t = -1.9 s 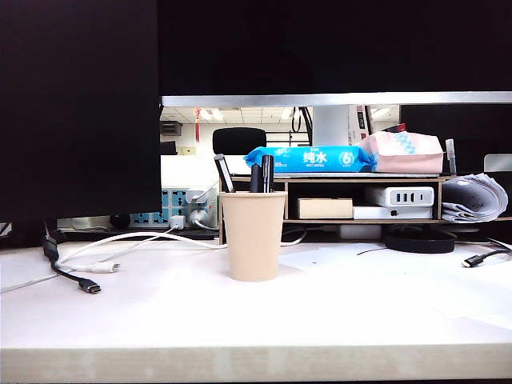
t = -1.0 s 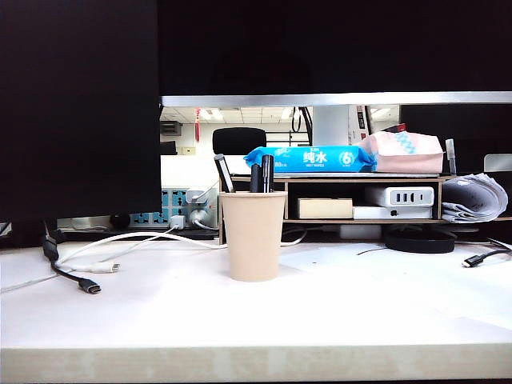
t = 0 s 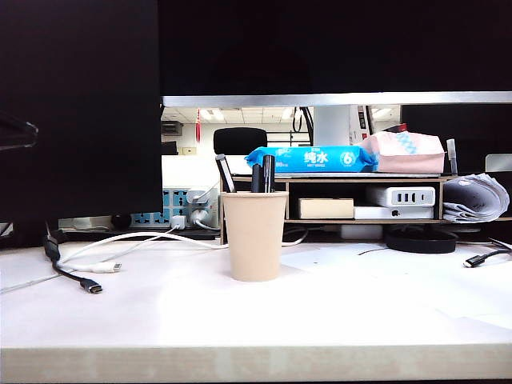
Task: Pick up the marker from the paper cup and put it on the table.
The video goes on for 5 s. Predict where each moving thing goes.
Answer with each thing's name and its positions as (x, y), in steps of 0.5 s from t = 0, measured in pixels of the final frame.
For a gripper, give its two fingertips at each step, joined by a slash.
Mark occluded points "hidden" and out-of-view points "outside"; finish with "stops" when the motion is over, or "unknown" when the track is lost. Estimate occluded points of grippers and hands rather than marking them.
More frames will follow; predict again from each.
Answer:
black marker: (265, 213) (265, 213) (265, 213) (265, 213) (265, 213) (265, 213) (265, 213) (265, 213) (267, 213) (273, 176) (282, 127)
robot's left gripper: (47, 141)/(47, 141) (13, 153)/(13, 153) (9, 154)/(9, 154) stops
robot's right gripper: outside outside (421, 82)/(422, 82) (302, 133)/(303, 133) (269, 156)/(277, 160) (254, 142)/(278, 155) (254, 151)/(274, 162) (255, 162)/(271, 171) (258, 162)/(266, 166) (257, 161)/(263, 164) (263, 100)/(268, 104)

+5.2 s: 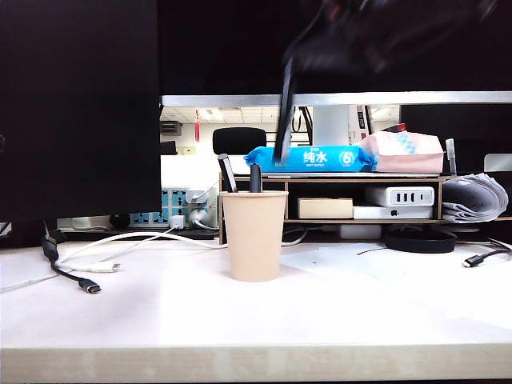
black marker: (285, 109) (362, 122) (356, 204) (338, 251) (312, 265) (293, 263) stops
robot's right gripper: (281, 58)/(286, 63) (375, 75)/(379, 82) (379, 187)/(384, 195) (366, 212)/(373, 229) (364, 177)/(365, 182) outside outside outside outside outside outside

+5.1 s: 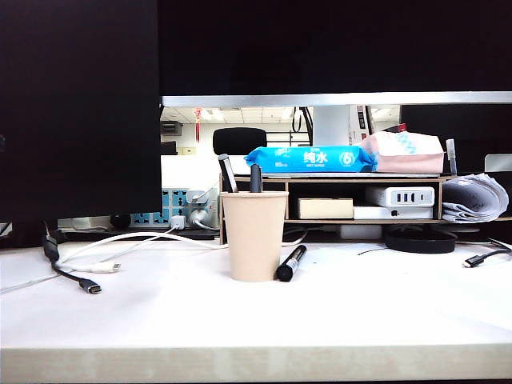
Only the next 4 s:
robot's left gripper: (9, 154)/(9, 154) (9, 154)/(9, 154) (9, 154)/(9, 154) outside outside outside outside outside outside

